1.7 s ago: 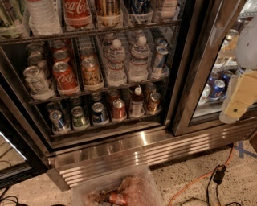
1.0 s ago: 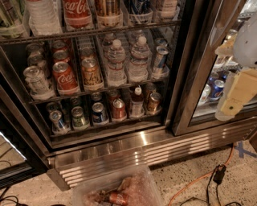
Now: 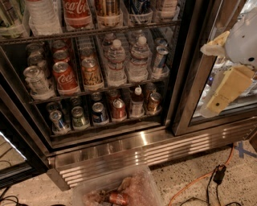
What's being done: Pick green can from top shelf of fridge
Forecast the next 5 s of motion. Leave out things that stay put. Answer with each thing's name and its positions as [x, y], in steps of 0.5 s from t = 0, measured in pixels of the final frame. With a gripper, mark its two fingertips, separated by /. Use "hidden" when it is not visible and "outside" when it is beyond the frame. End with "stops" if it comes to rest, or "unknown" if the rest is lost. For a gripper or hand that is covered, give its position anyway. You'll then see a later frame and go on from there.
robot gripper: [203, 115]/[202, 50] [170, 103]/[174, 44] [138, 92]/[147, 39] [118, 81]/[127, 27] [104, 74]/[118, 23] [78, 63]/[101, 15] [46, 56]/[73, 8] [24, 54]/[53, 5] [20, 54]/[51, 5] [15, 53]/[46, 5] [12, 54]/[43, 7]

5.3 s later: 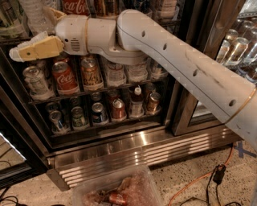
robot gripper: [12, 55]/[43, 9] [17, 55]/[46, 12] [21, 52]/[49, 13] [23, 49]/[52, 12] [25, 45]/[55, 11] [24, 46]/[55, 11] [20, 47]/[51, 10] [8, 49]/[39, 11] [0, 56]/[25, 15] [0, 56]/[21, 13] [0, 58]/[18, 14]

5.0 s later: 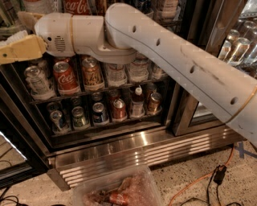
robot gripper: [0, 58]/[18, 14] [0, 57]/[15, 13] [0, 51]/[4, 8] [0, 50]/[1, 6] [0, 49]/[4, 7] [0, 50]/[6, 8] [0, 48]/[5, 7] [0, 41]/[1, 2] [0, 35]/[0, 0] [0, 37]/[1, 0] [0, 40]/[6, 1]

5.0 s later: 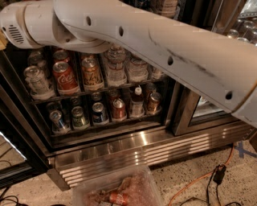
robot gripper: [0, 40]/[6, 1] [0, 41]/[9, 3] [0, 41]/[11, 4] [0, 40]/[13, 4] [0, 37]/[16, 4] [0, 35]/[20, 3] [0, 32]/[23, 3] [0, 30]/[25, 3] [0, 28]/[26, 4] [0, 26]/[26, 4] [0, 24]/[22, 3]

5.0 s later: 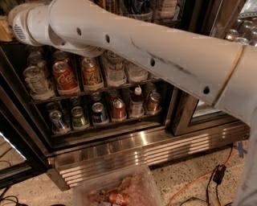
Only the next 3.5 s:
green can: [9, 16] [9, 16] [8, 16] [8, 16] [7, 15] [7, 13] [5, 9] [5, 7]
robot gripper: [0, 24]/[22, 3] [0, 22]/[18, 4] [0, 21]/[14, 4] [0, 18]/[10, 6] [0, 16]/[8, 7] [0, 14]/[9, 5] [0, 11]/[11, 1] [0, 10]/[11, 0]

